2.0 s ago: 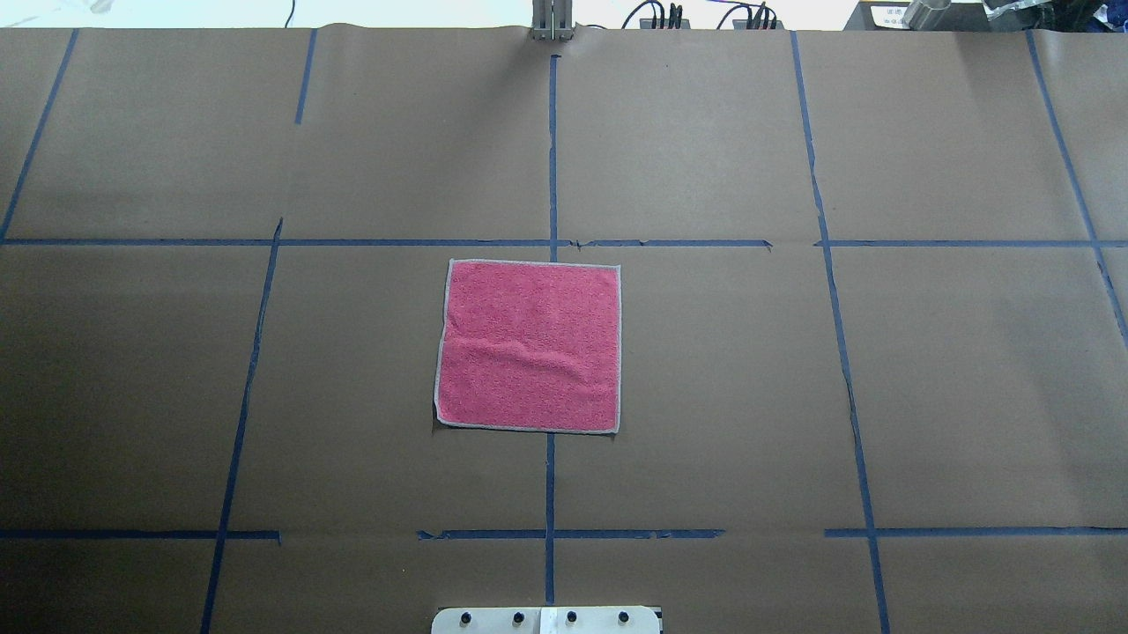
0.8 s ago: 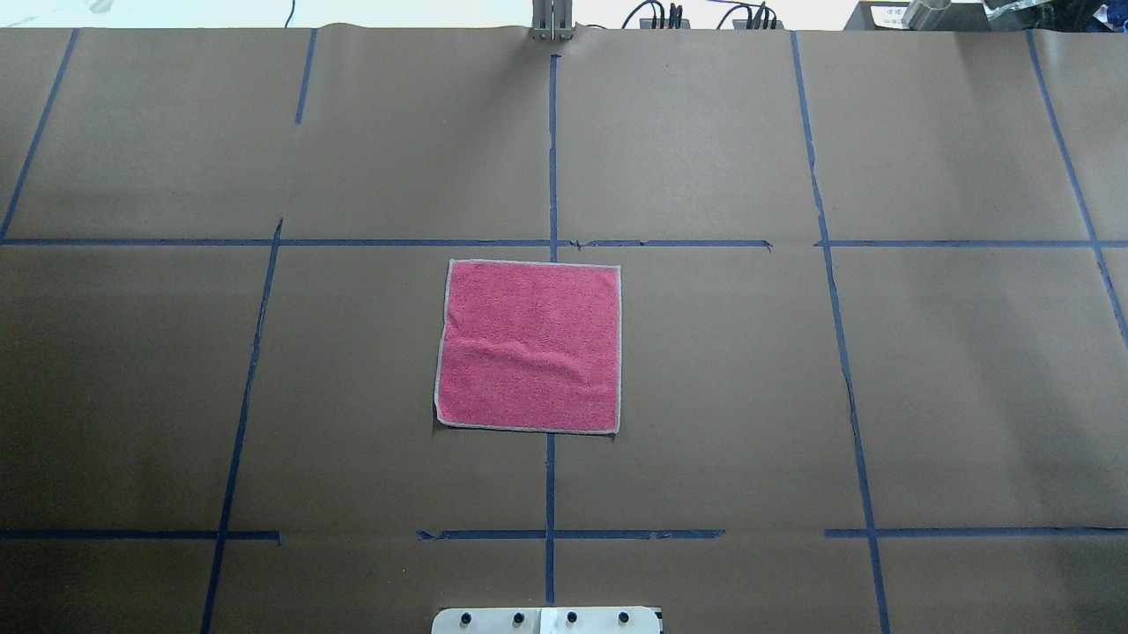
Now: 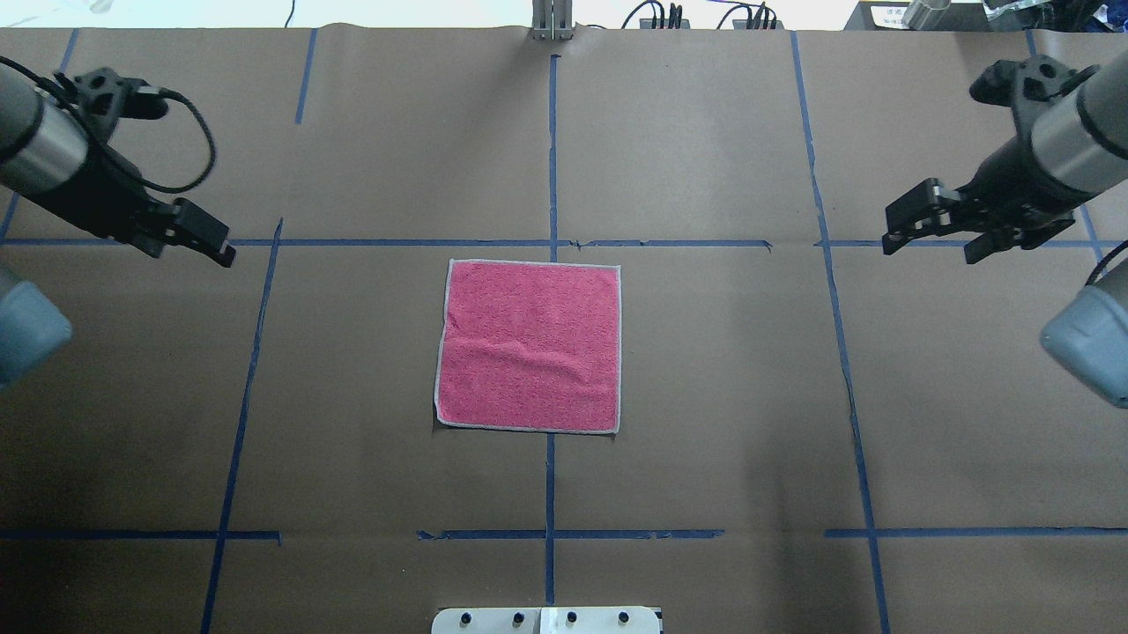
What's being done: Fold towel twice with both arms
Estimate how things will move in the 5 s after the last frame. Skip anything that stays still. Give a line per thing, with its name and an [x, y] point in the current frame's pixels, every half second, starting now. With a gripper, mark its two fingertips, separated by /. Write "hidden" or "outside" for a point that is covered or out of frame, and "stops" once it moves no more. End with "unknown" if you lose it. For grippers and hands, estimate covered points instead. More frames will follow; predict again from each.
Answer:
robot's left gripper: [169, 259]/[234, 266] [320, 340]/[391, 338] [382, 391]/[448, 382] [415, 404]/[464, 394] [425, 413]/[465, 405] [435, 414]/[459, 409] [446, 412]/[446, 412] stops
robot's right gripper: [879, 250]/[955, 259] [728, 307]/[805, 320] [686, 352]/[762, 365] [684, 356]/[760, 368] [683, 358]/[759, 370] [683, 359]/[759, 372] [675, 371]/[750, 385] [630, 391]/[698, 417] [599, 411]/[640, 435] [599, 426]/[629, 445] [604, 425]/[615, 433]

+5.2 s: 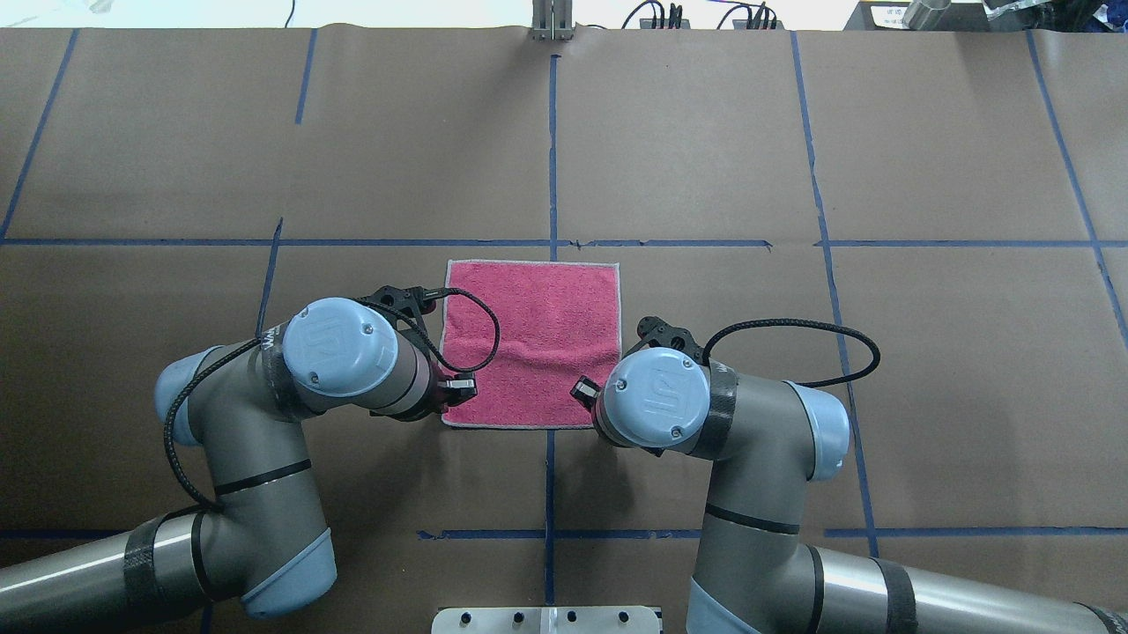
pink and gray towel: [530, 343] [535, 358] [540, 372] [537, 385] [538, 375] [540, 367] [540, 361] stops
robot's left gripper: [444, 413]/[444, 413] [447, 413]/[448, 413] [456, 422]/[456, 422] [448, 432]/[448, 431] [445, 402]/[446, 402] [454, 364]/[455, 364] [445, 343]/[447, 343] [411, 306]/[451, 297] [404, 317]/[471, 303] [408, 362]/[467, 348] [428, 392]/[470, 380]
robot's right gripper: [611, 423]/[611, 423] [616, 406]/[616, 406] [630, 409]/[631, 409] [634, 428]/[634, 429] [636, 402]/[636, 402] [616, 358]/[616, 358] [619, 328]/[620, 328] [612, 284]/[649, 302] [632, 263]/[697, 284] [721, 259]/[791, 269] [744, 261]/[814, 269]

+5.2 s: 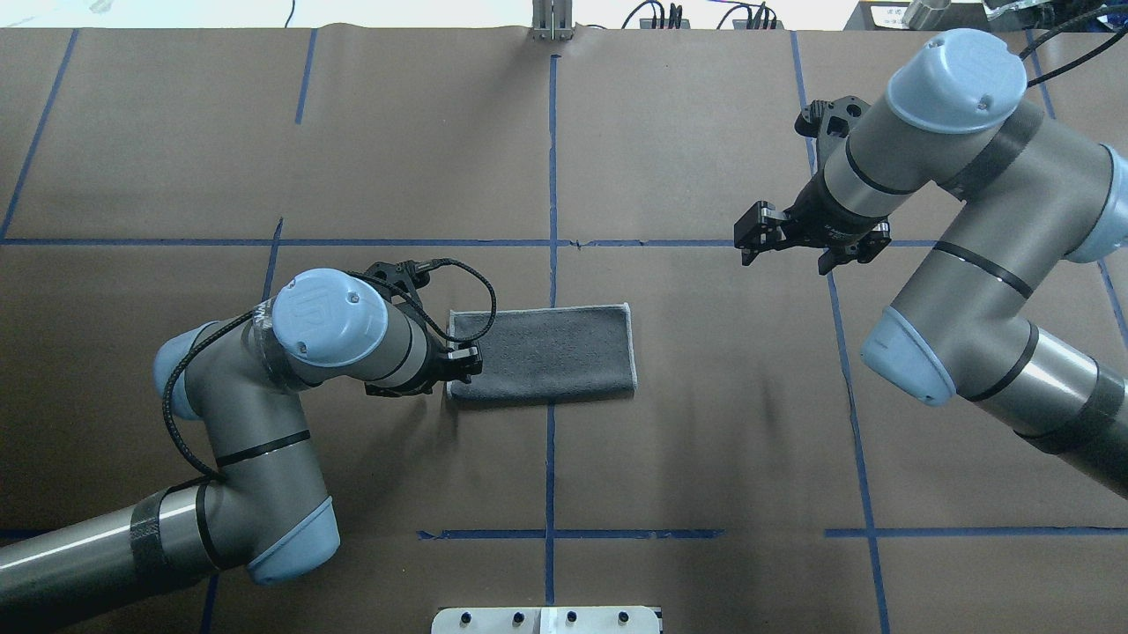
pink and gray towel: [541, 354] [541, 354] [541, 354] [547, 354] [565, 353] [590, 347] [599, 338] stops
robot's left gripper: [433, 393]/[468, 383] [438, 401]/[468, 393] [448, 403]/[465, 398] [464, 400]/[464, 399] [524, 380]/[525, 380] [613, 345]/[613, 345] [642, 337]/[646, 336] [633, 333]/[670, 319] [526, 296]/[595, 286] [276, 237]/[343, 253] outside/[48, 238]
robot's right gripper: [745, 261]/[816, 269] [748, 261]/[818, 269] [751, 264]/[821, 272] [753, 265]/[823, 273] [767, 271]/[837, 278] [792, 275]/[862, 277] [799, 273]/[869, 274] [799, 272]/[869, 274] [831, 264]/[900, 262] [1020, 256]/[1086, 240] outside

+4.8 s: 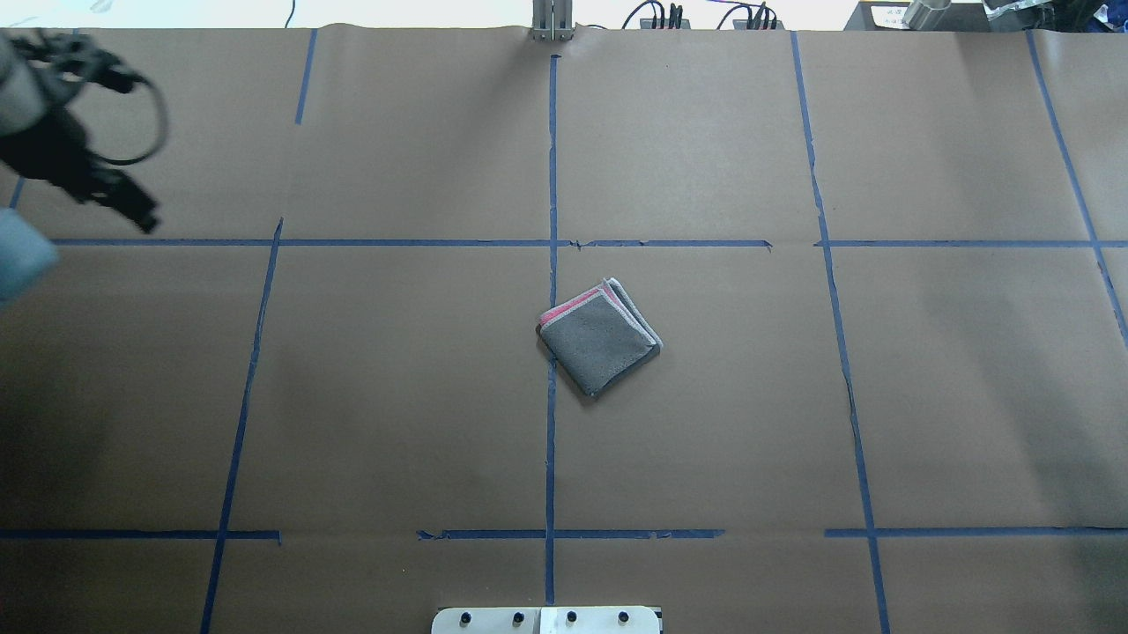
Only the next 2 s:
robot's left gripper: [88, 210]/[149, 236] outside outside outside outside

